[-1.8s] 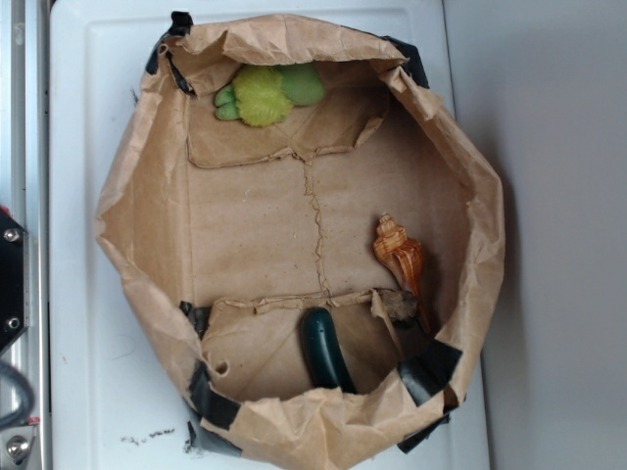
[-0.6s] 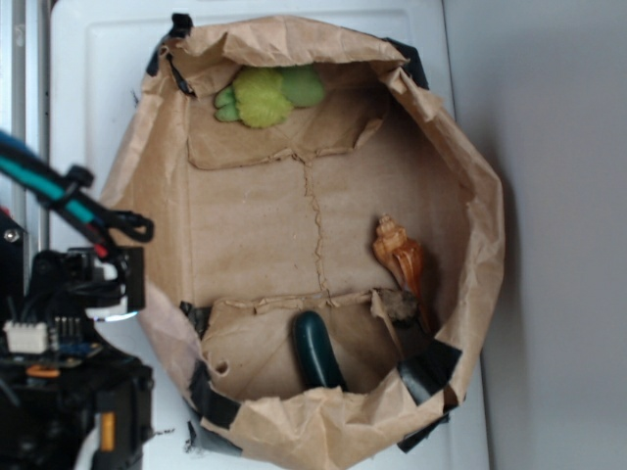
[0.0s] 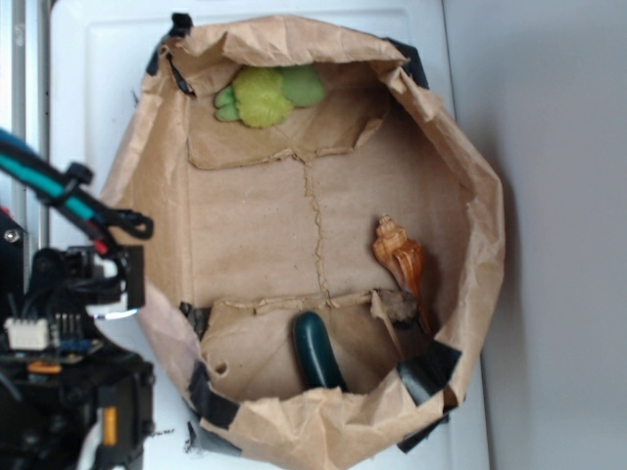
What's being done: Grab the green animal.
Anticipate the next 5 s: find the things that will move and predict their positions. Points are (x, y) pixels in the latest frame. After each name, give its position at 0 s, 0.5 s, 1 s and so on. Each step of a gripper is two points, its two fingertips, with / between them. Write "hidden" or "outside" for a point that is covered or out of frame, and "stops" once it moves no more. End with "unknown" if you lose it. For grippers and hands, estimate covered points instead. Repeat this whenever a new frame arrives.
robot gripper: (132, 304)/(135, 434) (266, 225)/(277, 360) (281, 176)/(304, 309) (284, 145)/(304, 273) (287, 113)/(304, 237) (288, 83)/(303, 201) (276, 55)/(293, 169) (284, 63)/(299, 167) (290, 70)/(300, 164) (273, 63)/(285, 155) (265, 49)/(284, 140)

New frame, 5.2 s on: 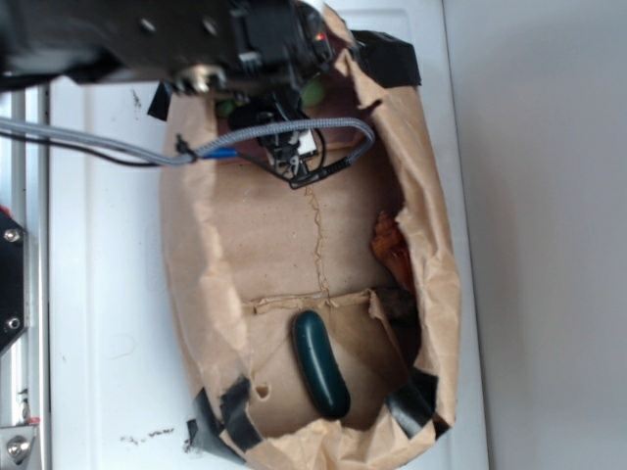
robot gripper: (276, 45)/(298, 132) (290, 52)/(313, 139) (295, 47)/(312, 132) (287, 44)/(307, 130) (274, 47)/(295, 136) (268, 42)/(289, 123) (269, 43)/(291, 123) (271, 52)/(293, 138) (247, 67)/(269, 167) (280, 113)/(301, 223) (286, 76)/(305, 182)

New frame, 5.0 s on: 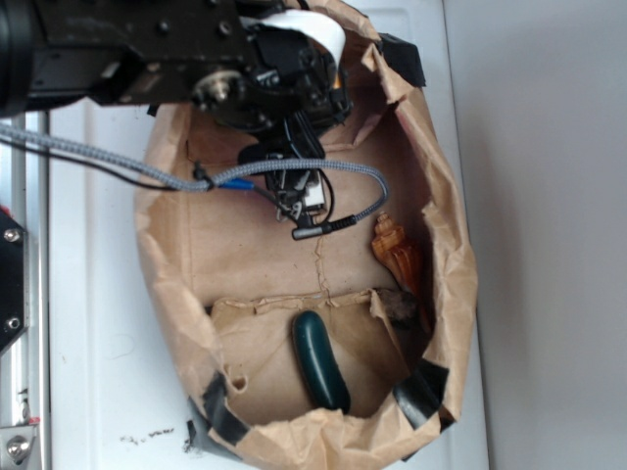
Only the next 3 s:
green plush animal: hidden hidden (268, 98) (268, 96) (266, 94) (263, 91) (257, 110)
robot gripper: (286, 76)/(305, 182) (286, 62)/(305, 153) (287, 55)/(305, 136) (290, 63)/(305, 130) (293, 72)/(305, 118) (290, 71)/(302, 114) (280, 88)/(292, 131)

